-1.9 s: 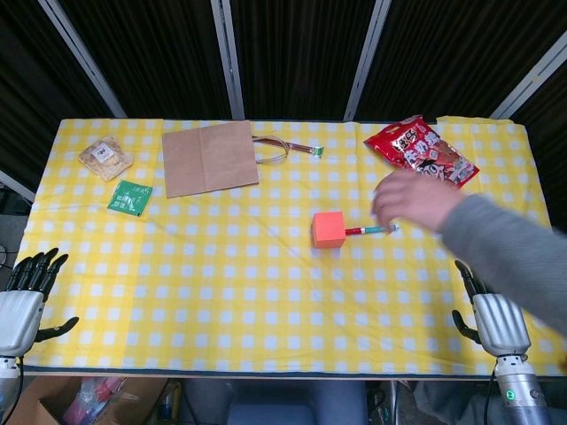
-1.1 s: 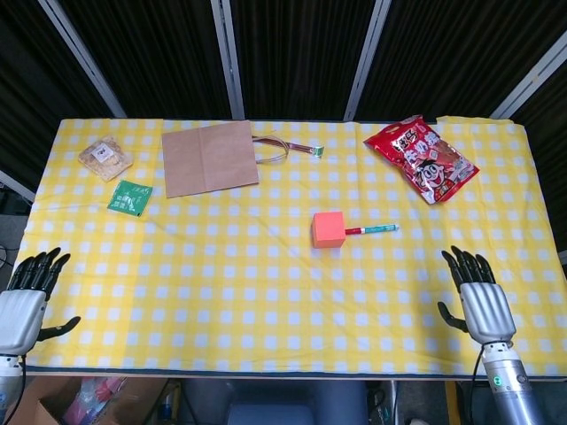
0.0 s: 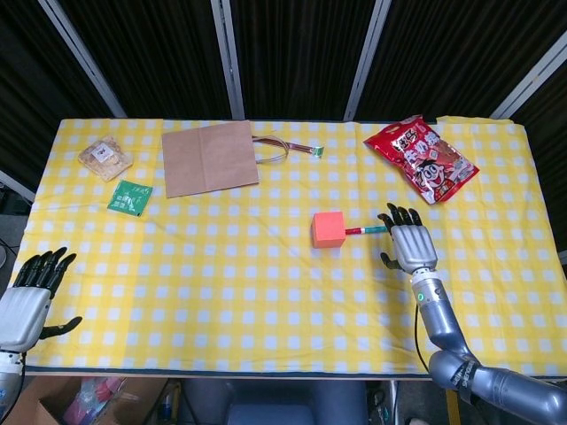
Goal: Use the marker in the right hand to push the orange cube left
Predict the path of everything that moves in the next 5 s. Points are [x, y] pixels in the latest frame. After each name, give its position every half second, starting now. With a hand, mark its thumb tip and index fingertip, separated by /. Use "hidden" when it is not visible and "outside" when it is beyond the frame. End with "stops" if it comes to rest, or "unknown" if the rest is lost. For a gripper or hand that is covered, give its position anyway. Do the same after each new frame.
orange cube: [329, 229] [329, 229] [329, 229] [329, 229] [328, 229] [326, 229] [326, 228] [326, 228] [306, 232] [297, 236] [297, 236]
teal marker with red cap: [371, 229] [371, 229] [371, 229] [371, 234] [369, 236] [371, 225] [378, 222] [374, 223] [346, 225] [341, 230] [343, 234]
right robot hand: [382, 253]/[378, 216] [377, 241]/[373, 211] [374, 242]/[370, 216] [375, 242]/[374, 228] [371, 241]/[372, 232] [374, 230]/[376, 222] [384, 226]/[384, 217] [379, 228]/[380, 219] [352, 229]/[352, 220] [346, 234]/[346, 225] [348, 238]/[347, 229]

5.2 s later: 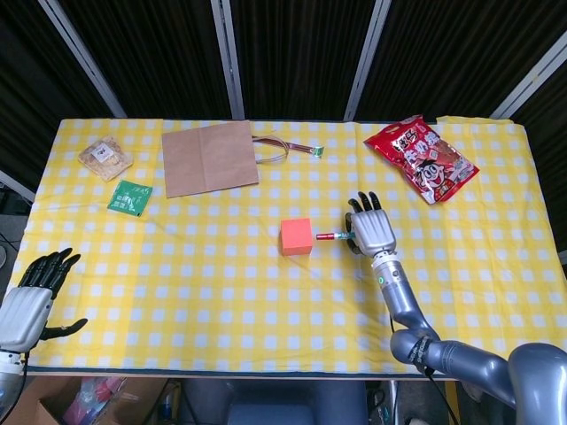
orange cube: [297, 236] [277, 238] [261, 241] [262, 241] [262, 241] [258, 242] [246, 243] [230, 249] [219, 255] stops
teal marker with red cap: [344, 236] [319, 236] [303, 241] [314, 243] [317, 245] [308, 242] [290, 241] [273, 244] [266, 250] [294, 241] [345, 236]
right robot hand: [349, 240]/[348, 231] [325, 241]/[324, 232] [309, 245]/[307, 236] [320, 247]/[319, 238] [322, 250]/[322, 241] [313, 247]/[314, 238] [295, 246]/[296, 237] [278, 250]/[279, 240] [272, 254]/[273, 245] [298, 246]/[299, 236] [349, 242]/[350, 232]

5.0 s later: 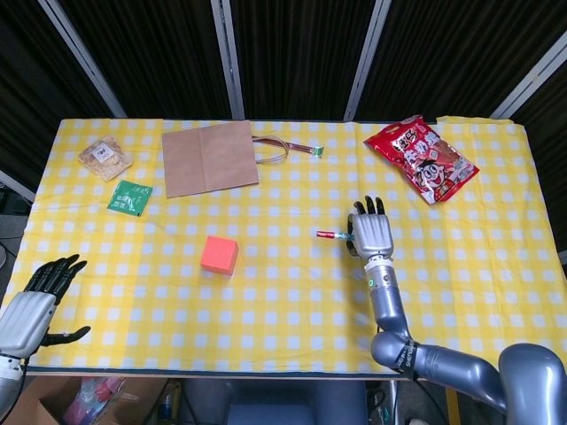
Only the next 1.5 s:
teal marker with red cap: [345, 236] [368, 242] [377, 242] [378, 242]
right robot hand: [349, 242]/[350, 232] [373, 246]/[373, 237] [387, 248]/[383, 222] [401, 251]/[395, 214]

